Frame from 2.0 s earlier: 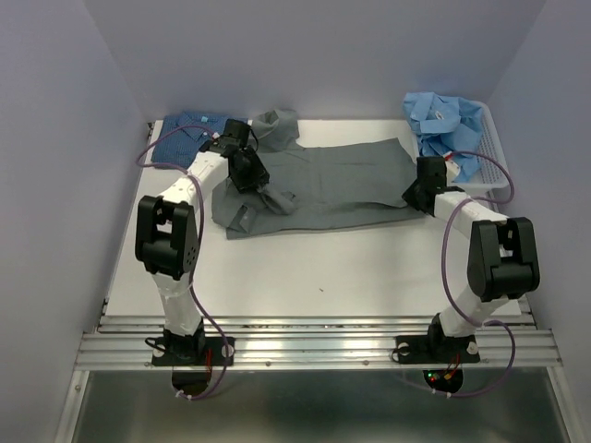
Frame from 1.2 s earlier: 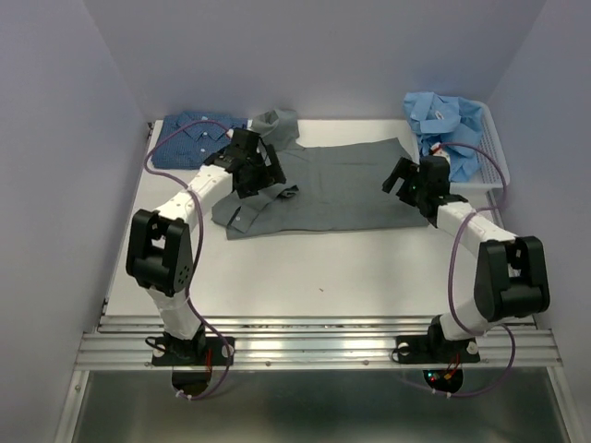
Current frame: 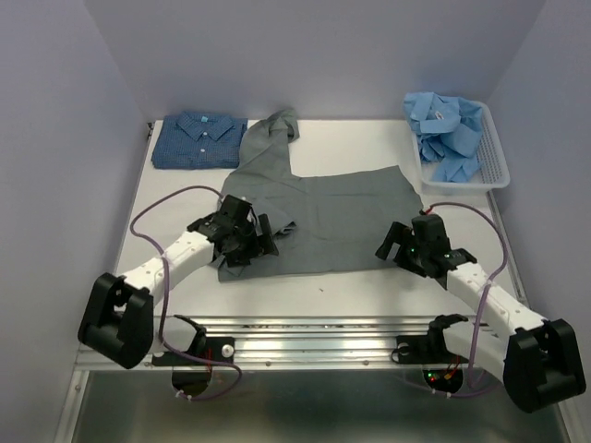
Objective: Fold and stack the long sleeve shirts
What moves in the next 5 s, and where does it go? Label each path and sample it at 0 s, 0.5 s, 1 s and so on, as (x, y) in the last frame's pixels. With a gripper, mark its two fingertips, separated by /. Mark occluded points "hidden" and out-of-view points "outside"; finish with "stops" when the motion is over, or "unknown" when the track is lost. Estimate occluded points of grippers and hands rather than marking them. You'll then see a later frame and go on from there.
robot's left gripper: (249, 261)/(276, 252) (166, 232)/(185, 206) (159, 252)/(178, 225) (158, 250)/(178, 224) (159, 249)/(179, 223) (159, 248)/(179, 223) (164, 246)/(185, 222) (170, 239)/(191, 217) (181, 241)/(202, 220) (187, 245)/(206, 223) (189, 244)/(207, 222)
robot's right gripper: (377, 252)/(404, 263) (260, 250)/(280, 226) (208, 273)/(220, 244) (216, 261)/(219, 254) (212, 261)/(215, 255) (216, 260)/(216, 260) (251, 216)/(251, 216) (308, 183)/(308, 183) (327, 165)/(327, 165) (314, 132)/(314, 132) (304, 146)/(304, 146)

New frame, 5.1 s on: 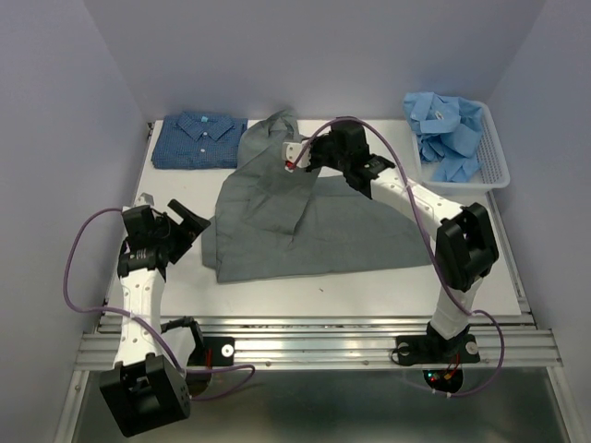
robot's left gripper: (190, 243)/(208, 222) (192, 244)/(211, 223) (194, 245)/(212, 224) (193, 245)/(211, 225) (191, 252)/(210, 230) (193, 252)/(211, 229) (233, 258)/(248, 238) (248, 248)/(266, 228) (247, 242)/(264, 223) (257, 252)/(276, 233) (260, 255)/(280, 237)
robot's right gripper: (302, 141)/(302, 141) (283, 129)/(283, 128) (285, 144)/(285, 143) (302, 169)/(302, 168) (342, 235)/(341, 235) (360, 241)/(359, 240) (353, 197)/(353, 196) (368, 206)/(368, 205) (387, 229)/(386, 228) (382, 244)/(381, 243) (365, 224)/(365, 223)

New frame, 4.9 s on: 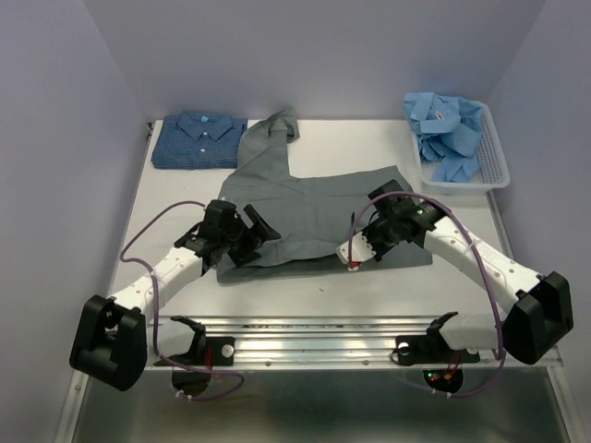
robot's left gripper: (259, 254)/(279, 236) (262, 261)/(281, 244) (264, 260)/(283, 243) (265, 256)/(284, 240) (262, 245)/(283, 230) (240, 223)/(265, 208) (246, 232)/(270, 218) (234, 235)/(258, 218) (229, 241)/(251, 222) (236, 241)/(259, 223) (240, 241)/(263, 225)
robot's right gripper: (368, 238)/(368, 238) (355, 174)/(355, 173) (341, 153)/(341, 153) (323, 131)/(323, 130) (313, 126)/(313, 125) (353, 170)/(353, 169) (351, 179)/(352, 178) (296, 231)/(296, 229) (289, 226)/(289, 224) (302, 160)/(303, 159) (322, 181)/(323, 181)

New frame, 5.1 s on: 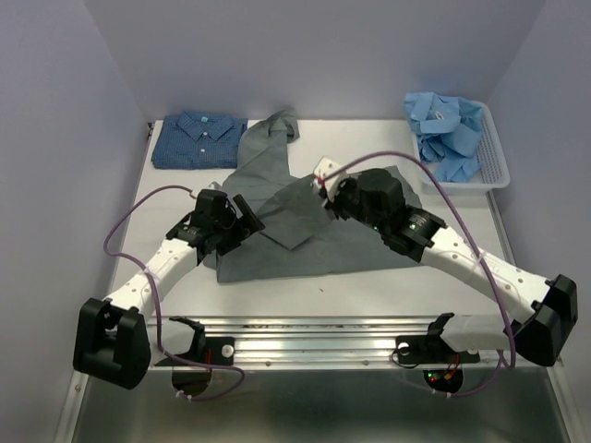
robot's left gripper: (240, 242)/(263, 226) (239, 231)/(262, 214) (233, 229)/(257, 212) (242, 258)/(263, 239) (259, 283)/(277, 260) (250, 290)/(266, 264) (246, 265)/(261, 238) (252, 266)/(272, 243) (254, 255)/(276, 234) (251, 254)/(276, 239) (258, 254)/(275, 247)
robot's right gripper: (323, 188)/(324, 187) (300, 132)/(300, 131) (277, 145)/(277, 144) (288, 147)/(288, 146) (352, 207)/(351, 206) (372, 227)/(371, 226) (400, 239)/(398, 237) (410, 254)/(396, 239) (393, 198)/(388, 164) (363, 159)/(390, 167) (398, 217)/(426, 234)

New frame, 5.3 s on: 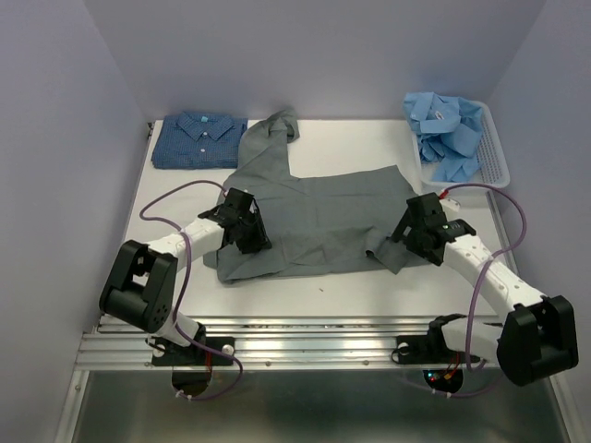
robot's left gripper: (261, 248)/(271, 245) (264, 245)/(272, 242) (265, 244)/(272, 241) (266, 241)/(273, 239) (265, 241)/(273, 238) (265, 237)/(272, 234) (265, 237)/(272, 234) (264, 237)/(272, 234) stops
robot's right gripper: (400, 239)/(428, 255) (395, 244)/(412, 253) (398, 244)/(401, 245) (403, 227)/(408, 228) (396, 233)/(408, 235) (391, 247)/(407, 252) (391, 247)/(398, 249) (397, 222)/(397, 222) (408, 146)/(408, 146) (386, 156)/(386, 156) (396, 183)/(396, 183)

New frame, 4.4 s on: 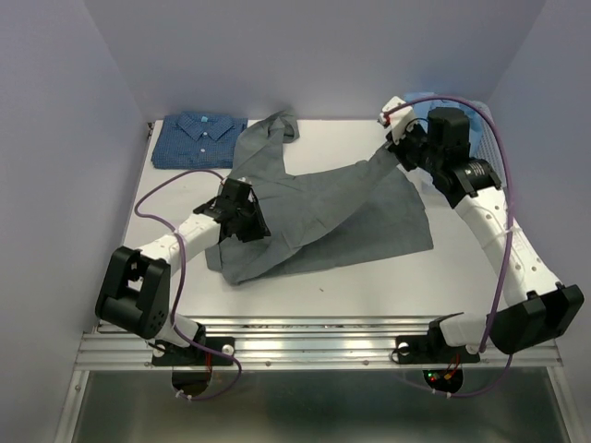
robot's left gripper: (262, 236)/(270, 233) (258, 233)/(267, 229) (264, 261)/(272, 257) (257, 264)/(266, 261) (251, 263)/(259, 260) (252, 260)/(260, 258) (253, 261)/(260, 258) (253, 260)/(260, 257) (253, 260)/(261, 257) (258, 242)/(274, 236) (248, 276)/(264, 268)
robot's right gripper: (392, 145)/(392, 145) (393, 184)/(393, 184) (403, 180)/(403, 180) (401, 206)/(404, 202) (407, 197)/(441, 195) (394, 229)/(425, 235) (401, 241)/(406, 242) (421, 214)/(421, 214) (407, 226)/(439, 225) (331, 227)/(350, 220) (283, 246)/(293, 240)

